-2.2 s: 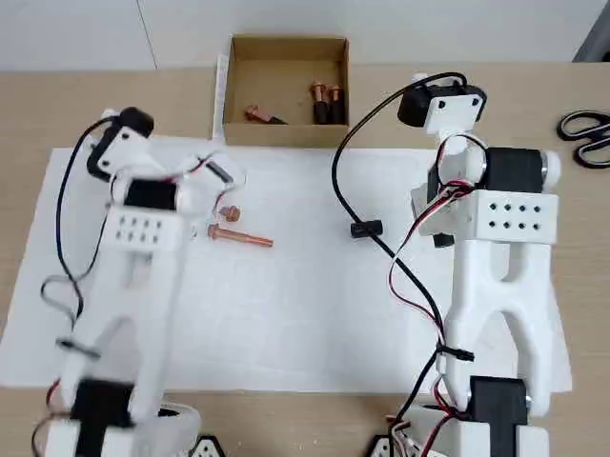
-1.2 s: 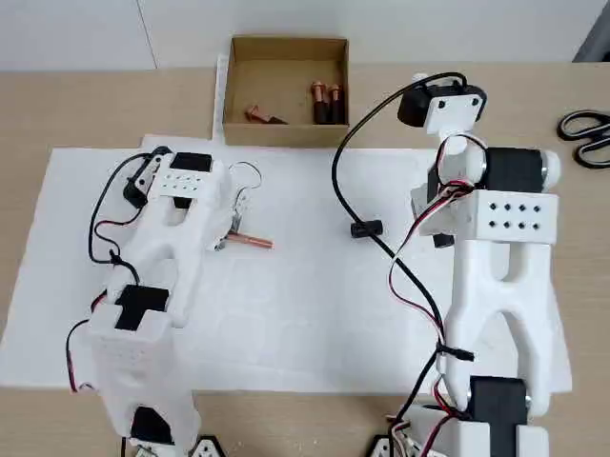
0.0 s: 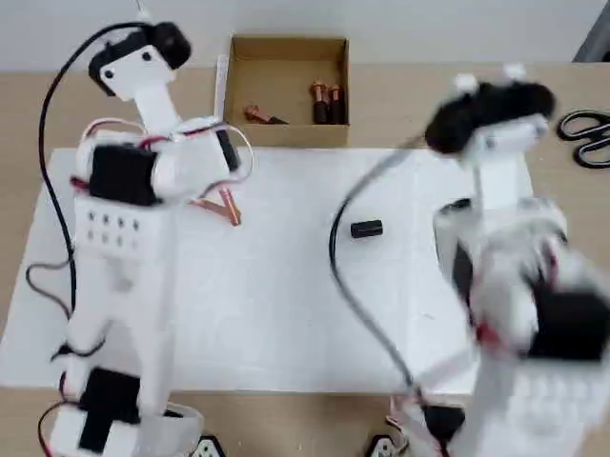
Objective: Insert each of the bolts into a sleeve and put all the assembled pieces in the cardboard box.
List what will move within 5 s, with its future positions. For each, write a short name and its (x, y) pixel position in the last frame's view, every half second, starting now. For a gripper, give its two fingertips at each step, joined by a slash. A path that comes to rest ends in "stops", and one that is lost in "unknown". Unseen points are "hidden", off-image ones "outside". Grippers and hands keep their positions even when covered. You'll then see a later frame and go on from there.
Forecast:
copper-coloured bolt: (227, 198) (240, 192) (286, 197) (293, 185) (307, 197) (327, 224) (325, 233) (324, 249) (323, 265) hidden hidden
black sleeve: (457, 209) (429, 255) (358, 264) (355, 265) (339, 272) (334, 281) (333, 282) (331, 282) (328, 283) (330, 283) (338, 281)
left gripper: (210, 185)/(227, 179) (227, 177)/(244, 172) (273, 173)/(291, 171) (279, 160)/(298, 158) (294, 178)/(313, 176) (316, 204)/(335, 204) (314, 212)/(334, 212) (314, 229)/(334, 230) (312, 251)/(332, 253) (289, 245)/(335, 255) (229, 229)/(294, 240)
right gripper: (441, 215)/(474, 208) (416, 261)/(443, 253) (346, 264)/(372, 257) (340, 263)/(368, 256) (325, 272)/(351, 264) (319, 282)/(346, 273) (319, 282)/(345, 273) (318, 282)/(344, 274) (315, 283)/(342, 275) (315, 283)/(343, 275) (323, 278)/(350, 270)

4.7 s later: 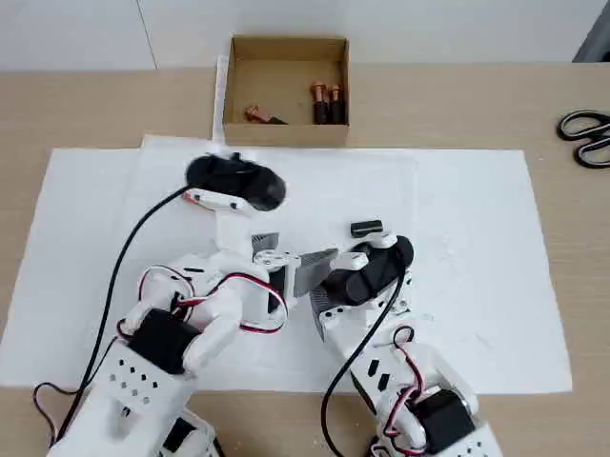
copper-coloured bolt: hidden hidden (346, 274) hidden hidden hidden hidden hidden hidden (317, 116) (317, 116)
black sleeve: (333, 283) (342, 280) (347, 278) hidden hidden hidden hidden hidden (309, 113) stops
left gripper: (274, 235)/(336, 250) (198, 225)/(265, 233) (143, 226)/(212, 228) (119, 244)/(188, 244) (95, 262)/(163, 259) (81, 273)/(149, 268) stops
right gripper: (316, 283)/(344, 274) (327, 275)/(354, 268) (327, 246)/(353, 239) (313, 185)/(336, 178) (299, 124)/(319, 117) (289, 91)/(307, 84) (287, 97)/(305, 90) (289, 97)/(330, 86) (303, 71)/(360, 58) (348, 87)/(416, 68) (367, 156)/(430, 140)

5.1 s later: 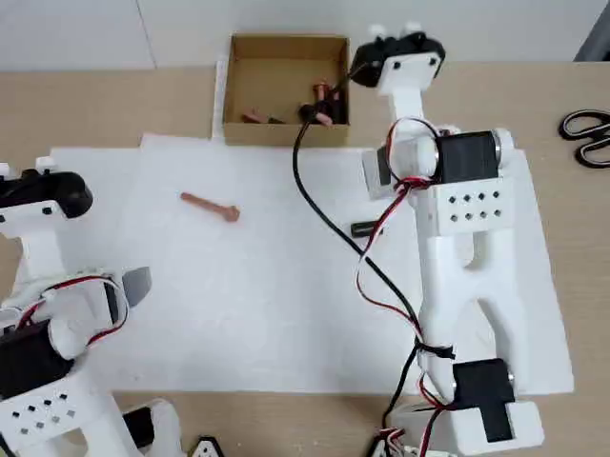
black sleeve: (366, 228) (366, 228) (366, 228) (366, 228) hidden hidden hidden hidden (375, 238) hidden hidden
right gripper: (369, 171)/(431, 157) (360, 215)/(410, 209) (362, 233)/(406, 220) (361, 236)/(395, 209) (355, 244)/(379, 209) (351, 251)/(369, 212) (353, 248)/(372, 216) (357, 244)/(378, 218) (366, 238)/(386, 217) (354, 259)/(367, 223) (347, 269)/(357, 227)

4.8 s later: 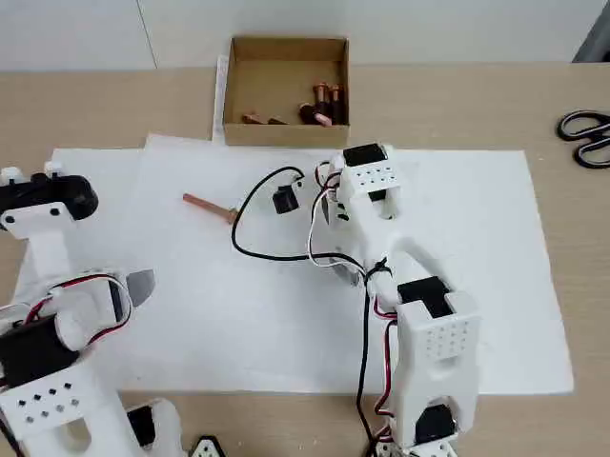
black sleeve: hidden hidden hidden (365, 250) (365, 250) (365, 250) (365, 250) (364, 250) (385, 231) (407, 218) (437, 234)
left gripper: (84, 275)/(152, 271) (84, 275)/(152, 271) (84, 275)/(152, 271) (84, 275)/(152, 271) (84, 275)/(152, 271) (84, 275)/(152, 271) (84, 275)/(152, 271) (84, 275)/(152, 271) (90, 268)/(156, 268) (154, 228)/(200, 261) (185, 194)/(201, 236)
right gripper: (345, 272)/(355, 227) (349, 265)/(360, 227) (346, 252)/(369, 219) (335, 253)/(366, 227) (340, 247)/(377, 223) (343, 250)/(383, 227) (345, 261)/(381, 239) (350, 258)/(376, 242) (373, 234)/(395, 224) (395, 221)/(417, 211) (423, 235)/(448, 228)

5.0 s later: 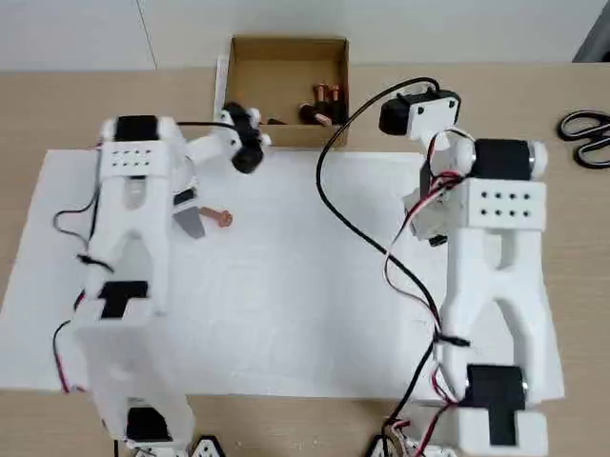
copper-coloured bolt: (204, 211) (206, 208) hidden hidden hidden (194, 198) (227, 198) (258, 197) (274, 193) (283, 198) (292, 202)
black sleeve: (437, 234) (438, 251) (438, 251) (438, 251) (426, 251) hidden hidden (357, 230) (332, 255) (325, 262) (318, 268)
left gripper: (185, 194)/(201, 236) (209, 197)/(215, 231) (213, 199)/(217, 219) (215, 199)/(220, 211) (211, 190)/(221, 200) (197, 178)/(214, 184) (222, 176)/(242, 181) (248, 174)/(270, 179) (260, 167)/(283, 173) (268, 172)/(290, 177) (275, 178)/(297, 181)
right gripper: (423, 235)/(448, 228) (425, 252)/(450, 247) (425, 252)/(450, 247) (425, 252)/(450, 247) (413, 253)/(438, 246) (388, 256)/(414, 248) (367, 239)/(393, 230) (346, 236)/(370, 226) (321, 261)/(346, 250) (313, 266)/(338, 256) (305, 270)/(331, 262)

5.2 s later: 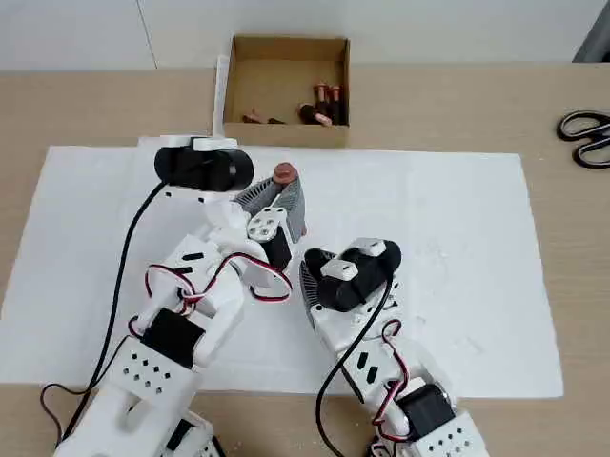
copper-coloured bolt: (294, 201) (308, 222) (310, 232) (311, 245) (312, 257) (315, 263) (320, 266) (331, 258) (363, 204) hidden hidden
black sleeve: (316, 264) (320, 264) (320, 265) (318, 266) (316, 267) (318, 269) (322, 271) (332, 263) (364, 211) hidden hidden
left gripper: (274, 181)/(296, 181) (290, 197)/(312, 198) (294, 210)/(316, 212) (296, 227)/(319, 229) (299, 243)/(322, 247) (272, 249)/(305, 252) (225, 248)/(274, 249) (174, 249)/(236, 247) (108, 255)/(173, 249) stops
right gripper: (303, 266)/(329, 257) (306, 266)/(332, 257) (306, 267)/(332, 258) (305, 268)/(331, 259) (304, 269)/(330, 260) (306, 269)/(332, 261) (309, 268)/(335, 260) (318, 256)/(344, 250) (348, 206)/(377, 198) (297, 67)/(322, 58) (273, 79)/(292, 72)

